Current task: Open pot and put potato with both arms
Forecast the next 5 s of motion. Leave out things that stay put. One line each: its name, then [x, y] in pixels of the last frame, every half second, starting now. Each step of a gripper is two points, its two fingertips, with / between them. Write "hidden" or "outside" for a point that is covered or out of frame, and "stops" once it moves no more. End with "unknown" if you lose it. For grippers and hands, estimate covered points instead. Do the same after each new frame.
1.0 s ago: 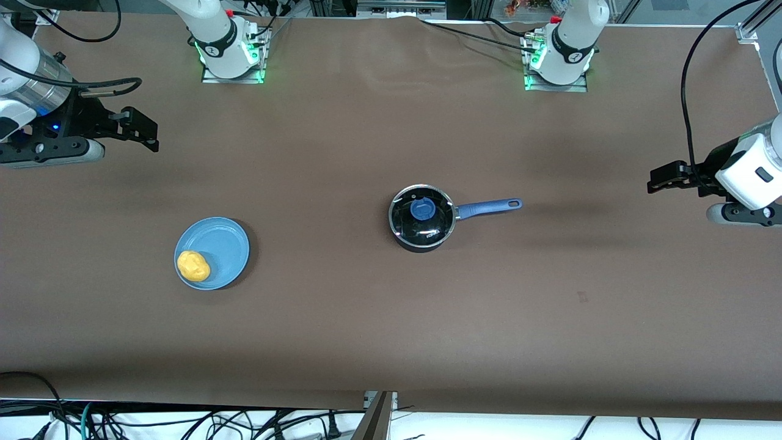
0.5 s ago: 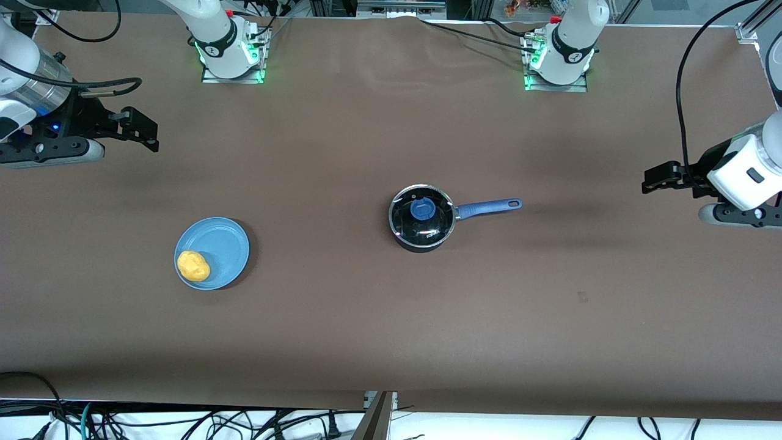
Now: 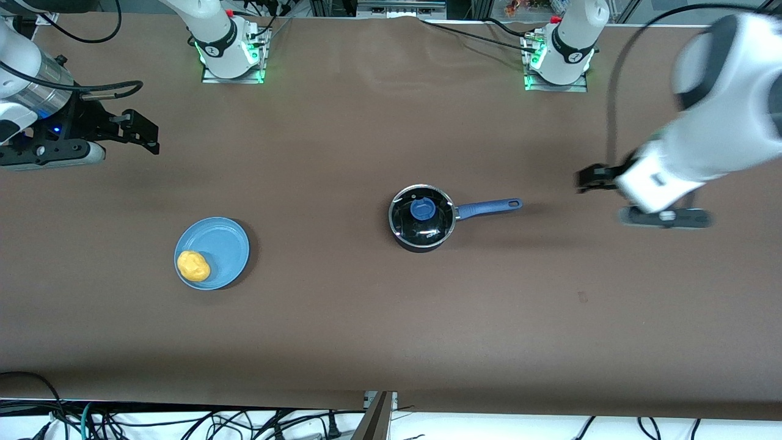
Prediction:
glass lid with blue knob: [422, 215] [422, 215] [422, 215] [422, 215] [422, 215] [422, 215] [422, 215] [428, 218] [435, 225] [494, 231] [564, 237]
robot's left gripper: [581, 189]/[627, 192] [470, 216]/[511, 211] [420, 218]/[458, 215] [406, 204]/[441, 204] [406, 208]/[440, 207] [405, 212]/[439, 210] [405, 212]/[438, 211] [411, 215]/[433, 214] [417, 221]/[439, 219] [466, 238]/[489, 237] [578, 257]/[602, 260]
robot's right gripper: [106, 155]/[155, 151] [103, 159]/[152, 155] [124, 179]/[170, 176] [163, 237]/[200, 225] [187, 272]/[216, 252] [182, 284]/[209, 260] [182, 281]/[205, 261] [185, 279]/[204, 263] [184, 280]/[204, 263] [191, 272]/[210, 259] [196, 269]/[214, 256]

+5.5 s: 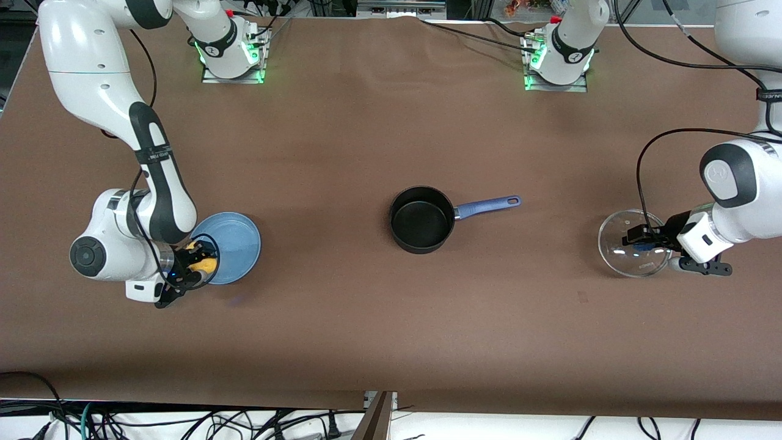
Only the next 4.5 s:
glass lid with blue knob: [634, 243] [622, 241] [611, 240] stops
yellow potato: [202, 263] [200, 263] [200, 262] [219, 248] [238, 233] [309, 209] [408, 220] [427, 227] stops
robot's left gripper: [625, 243]/[645, 246] [611, 237]/[628, 239] [609, 236]/[632, 239] [646, 216]/[687, 220] [673, 185]/[722, 187] [658, 178]/[707, 178] [664, 179]/[711, 175] [661, 180]/[709, 177] [658, 185]/[705, 182] [658, 186]/[706, 184]
robot's right gripper: [191, 272]/[213, 255] [189, 274]/[211, 257] [190, 273]/[209, 258] [193, 271]/[208, 259] [215, 249]/[232, 241] [288, 220]/[308, 218] [393, 191]/[414, 194] [385, 201]/[419, 208] [280, 210]/[319, 215] [172, 146]/[218, 147]

